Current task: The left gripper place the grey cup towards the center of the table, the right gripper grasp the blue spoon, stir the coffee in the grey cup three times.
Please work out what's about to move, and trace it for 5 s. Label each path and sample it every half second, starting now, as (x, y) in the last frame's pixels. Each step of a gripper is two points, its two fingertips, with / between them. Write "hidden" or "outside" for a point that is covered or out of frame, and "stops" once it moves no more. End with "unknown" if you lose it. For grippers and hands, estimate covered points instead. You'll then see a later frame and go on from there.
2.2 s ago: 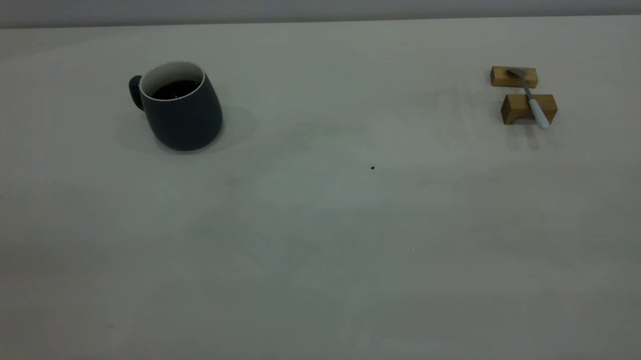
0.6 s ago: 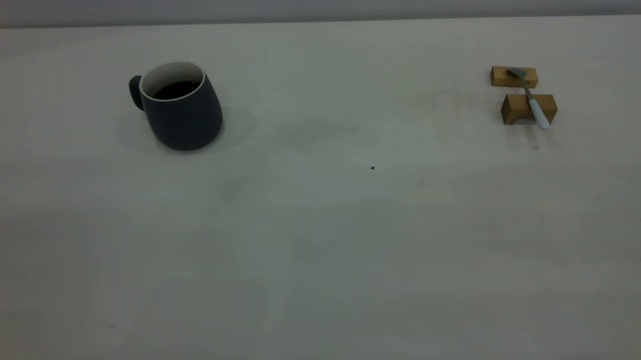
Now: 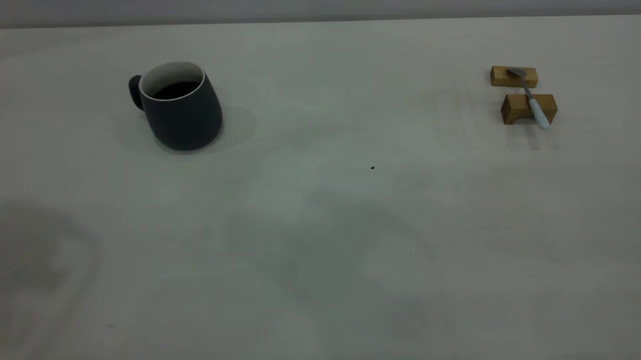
grey cup with coffee: (179, 106) (179, 106) (179, 106) (179, 106) (179, 106) (180, 105) (183, 105) (198, 108) (253, 119) (307, 124) (323, 124)
robot's left gripper: outside outside (68, 28)/(64, 68) (114, 50)/(97, 85) (118, 43)/(104, 78) (148, 68)/(132, 101) (152, 72)/(139, 97) (154, 84)/(149, 96) (216, 98)/(213, 111) (269, 104)/(266, 117) (299, 104)/(297, 117)

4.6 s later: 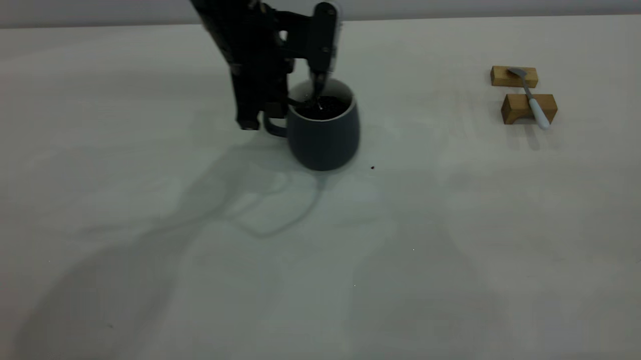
grey cup with coffee: (317, 124) (325, 124) (332, 124) stops
robot's left gripper: (280, 103)/(278, 116) (299, 104)/(297, 118) (300, 101)/(297, 123) (294, 51)/(292, 94) outside outside outside outside outside outside outside

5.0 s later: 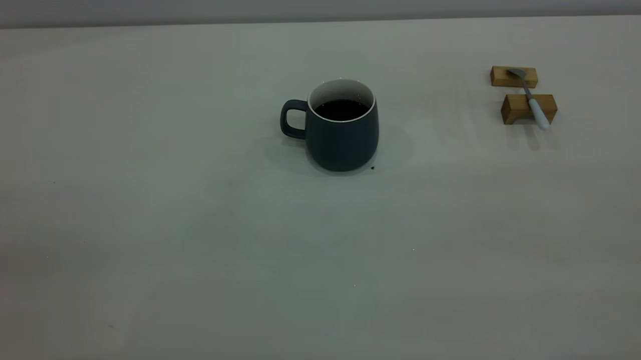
blue-handled spoon: (531, 98) (531, 98) (531, 98) (531, 98) (531, 98) (531, 99) (532, 92) hidden (337, 2) (337, 42) (330, 81)
robot's right gripper: outside outside outside (552, 98)/(601, 96) (525, 120)/(567, 115) (521, 124)/(561, 118) (540, 119)/(550, 118) outside outside (316, 30)/(324, 39) (310, 66)/(317, 75)

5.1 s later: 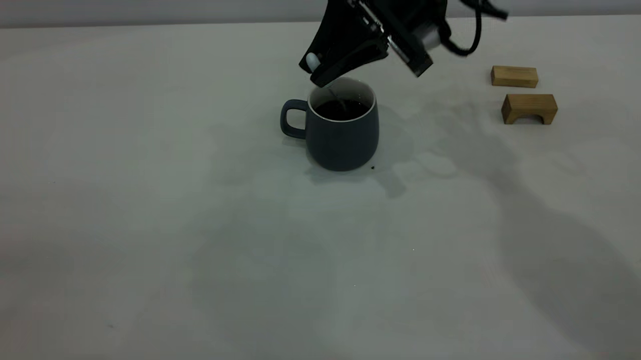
blue-handled spoon: (329, 87) (344, 89) (328, 92) (346, 97) (337, 96) (338, 97) (325, 74) (332, 59) (339, 66) (346, 111) (345, 119)
robot's right gripper: (308, 69)/(315, 77) (344, 68)/(349, 77) (307, 80)/(312, 89) (342, 79)/(347, 88) (299, 75)/(305, 85) (326, 87)/(332, 96) (308, 40)/(315, 50) outside (320, 52)/(330, 61) (343, 100)/(352, 107) (345, 101)/(365, 116)

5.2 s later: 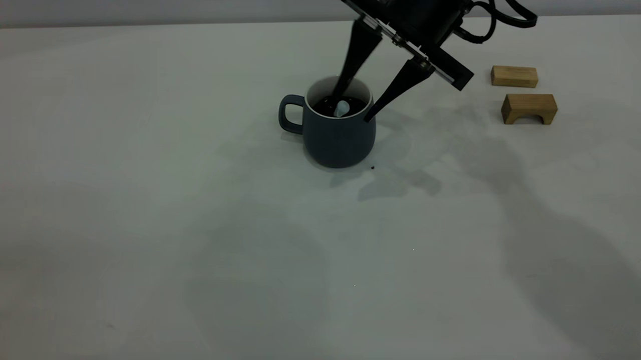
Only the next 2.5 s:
robot's right gripper: (335, 93)/(365, 117) outside/(387, 8) outside outside outside outside

